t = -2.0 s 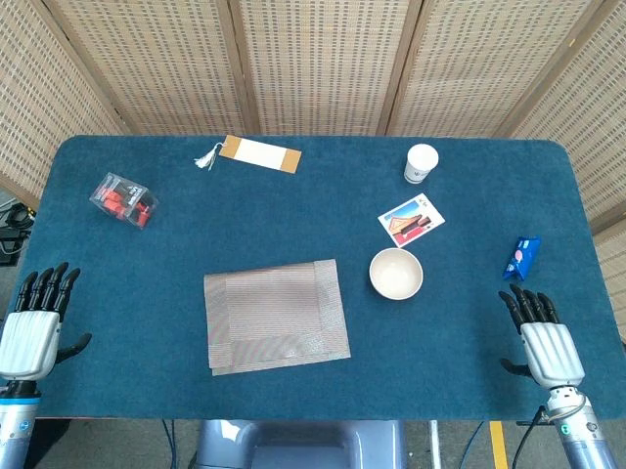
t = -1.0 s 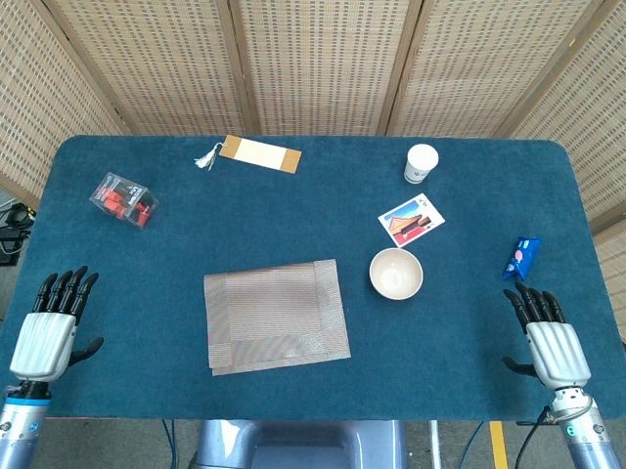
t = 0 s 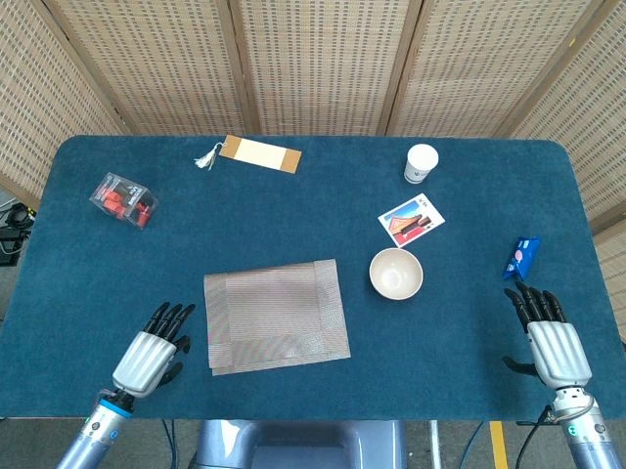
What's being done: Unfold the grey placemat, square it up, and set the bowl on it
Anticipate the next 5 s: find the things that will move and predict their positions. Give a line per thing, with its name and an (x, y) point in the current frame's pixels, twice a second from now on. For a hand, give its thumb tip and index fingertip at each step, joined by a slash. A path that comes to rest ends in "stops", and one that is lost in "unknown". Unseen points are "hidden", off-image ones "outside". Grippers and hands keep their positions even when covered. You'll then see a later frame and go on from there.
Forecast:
grey placemat: (276, 317) (276, 317) (276, 317) (276, 317) (276, 317) (276, 315) (276, 307) (274, 286) (273, 277) stops
left hand: (181, 364)/(187, 351) (199, 368)/(205, 356) (208, 369)/(214, 359) (210, 369)/(214, 361) (209, 364)/(213, 356) (207, 331)/(213, 321) (206, 270)/(210, 259) (202, 203)/(203, 192) (189, 213)/(186, 156) (141, 264)/(135, 205) (100, 305)/(88, 245)
right hand: (504, 358)/(505, 289) (504, 358)/(506, 288) (503, 358)/(506, 288) (503, 358)/(505, 288) (502, 358)/(504, 288) (506, 356)/(510, 286) (514, 350)/(521, 280) (522, 342)/(534, 273) (517, 346)/(527, 277) (508, 351)/(511, 282) (469, 347)/(464, 294)

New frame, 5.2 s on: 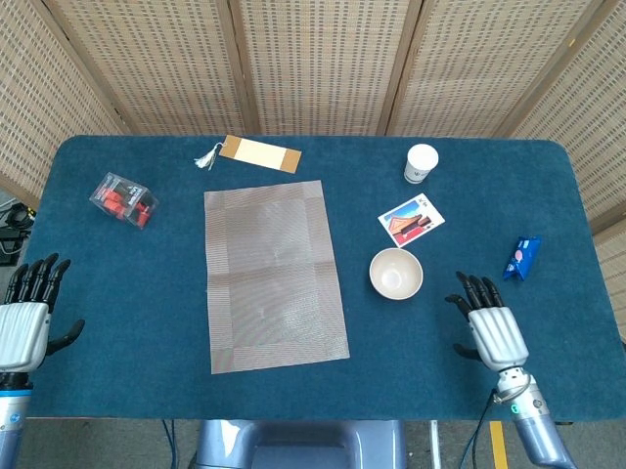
cream bowl: (396, 274) (396, 274) (396, 273) (394, 266) (395, 251) (431, 225) (469, 216) (470, 227) (473, 232) stops
left hand: (83, 321)/(69, 261) (85, 320)/(72, 260) (87, 319)/(75, 259) (90, 318)/(79, 259) (91, 317)/(79, 258) (92, 318)/(81, 259) (94, 322)/(85, 262) (97, 323)/(88, 264) (96, 323)/(87, 264) (92, 322)/(82, 263) (95, 324)/(87, 264)
right hand: (454, 345)/(446, 299) (426, 327)/(419, 291) (411, 308)/(406, 283) (408, 294)/(404, 285) (411, 279)/(407, 269) (441, 255)/(439, 244) (476, 248)/(477, 237) (482, 257)/(484, 234) (461, 277)/(461, 230) (412, 306)/(404, 245) (368, 337)/(345, 280)

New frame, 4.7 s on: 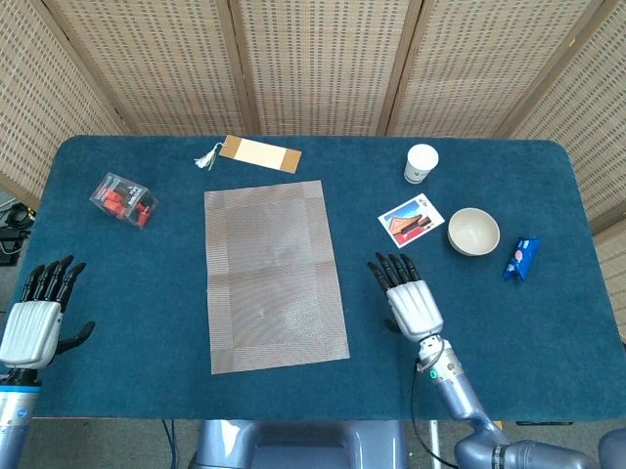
grey placemat: (273, 277) (273, 277) (273, 277) (273, 277) (273, 277) (273, 277) (271, 272) (270, 272) (275, 278) (285, 286) (305, 286)
left hand: (93, 323)/(85, 264) (96, 324)/(89, 265) (96, 324)/(88, 265) (96, 323)/(88, 265) (97, 324)/(90, 266) (98, 325)/(91, 267) (99, 326)/(93, 268) (100, 326)/(94, 268) (101, 326)/(95, 268) stops
right hand: (385, 321)/(369, 264) (356, 348)/(330, 291) (355, 361)/(333, 303) (355, 361)/(334, 304) (343, 362)/(323, 307) (334, 361)/(317, 303) (330, 346)/(315, 304) (326, 342)/(317, 319) (324, 342)/(319, 333) (348, 343)/(343, 334) (386, 324)/(382, 313)

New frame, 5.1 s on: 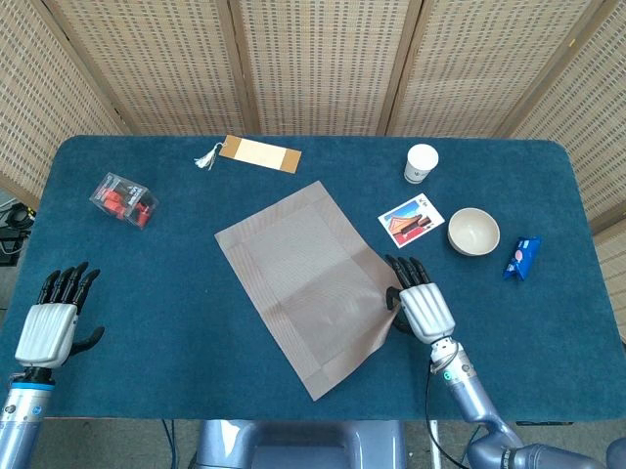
grey placemat: (310, 286) (341, 277) (367, 272) (378, 277) (378, 277) (378, 277) (378, 277) (378, 277) (378, 277) (383, 276) (383, 276)
left hand: (103, 328)/(99, 271) (104, 328)/(100, 271) (104, 328)/(100, 271) (107, 328)/(103, 272) (128, 313)/(130, 255) (173, 284)/(185, 234) (219, 268)/(236, 224) (257, 263)/(273, 223) (274, 260)/(291, 224) (281, 258)/(293, 227) (284, 253)/(291, 234)
right hand: (394, 320)/(390, 308) (430, 290)/(426, 277) (464, 274)/(461, 253) (485, 282)/(491, 226) (495, 313)/(505, 253) (500, 318)/(511, 256) (507, 314)/(522, 251) (513, 309)/(533, 247) (518, 306)/(540, 244) stops

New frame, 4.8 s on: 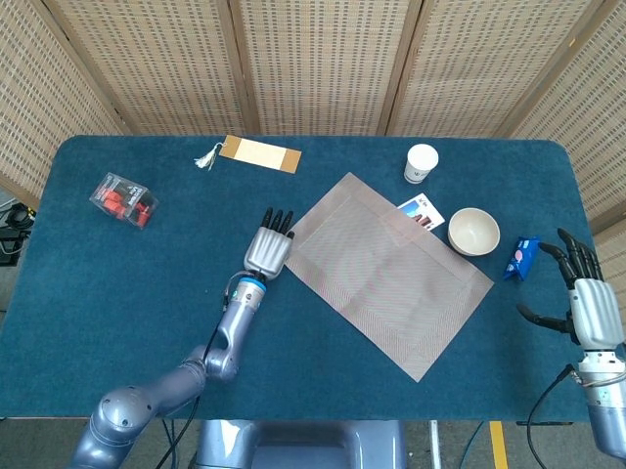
grey placemat: (384, 276) (381, 276) (377, 280) (348, 294) (330, 308) (323, 317) stops
left hand: (284, 254)/(292, 234) (284, 251)/(289, 235) (276, 270)/(282, 253) (247, 310)/(253, 295) (233, 346)/(240, 333) (231, 370)/(239, 358) (205, 380)/(233, 330) (172, 355)/(185, 300) (142, 331)/(142, 272) (135, 324)/(131, 263) (137, 323)/(134, 261)
right hand: (517, 306)/(539, 243) (515, 308)/(536, 247) (508, 313)/(525, 251) (500, 318)/(515, 257) (496, 322)/(510, 261) (493, 325)/(505, 264) (491, 326)/(500, 267) (483, 301)/(488, 244) (479, 277)/(481, 225) (490, 273)/(495, 224) (487, 271)/(488, 231)

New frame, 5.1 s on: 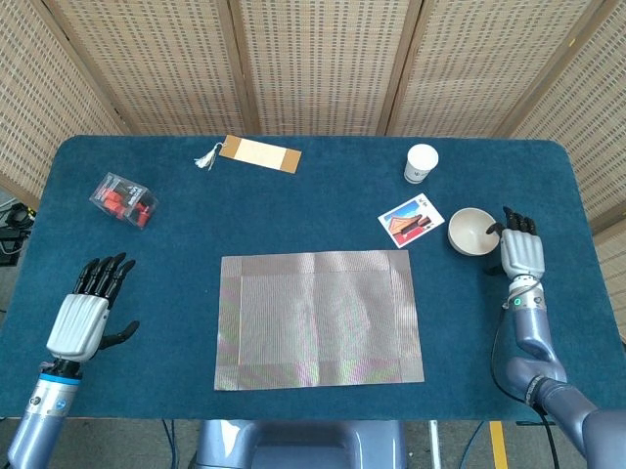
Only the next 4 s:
cream bowl: (473, 232) (472, 231) (472, 229) (463, 229) (442, 236) (384, 284) (347, 311) (337, 317) (335, 318)
right hand: (486, 271)/(487, 233) (471, 259)/(471, 238) (471, 259)/(471, 247) (463, 260)/(463, 248) (446, 269)/(444, 257) (392, 316)/(391, 306) (356, 343)/(355, 334) (363, 340)/(354, 313) (421, 327)/(415, 277)

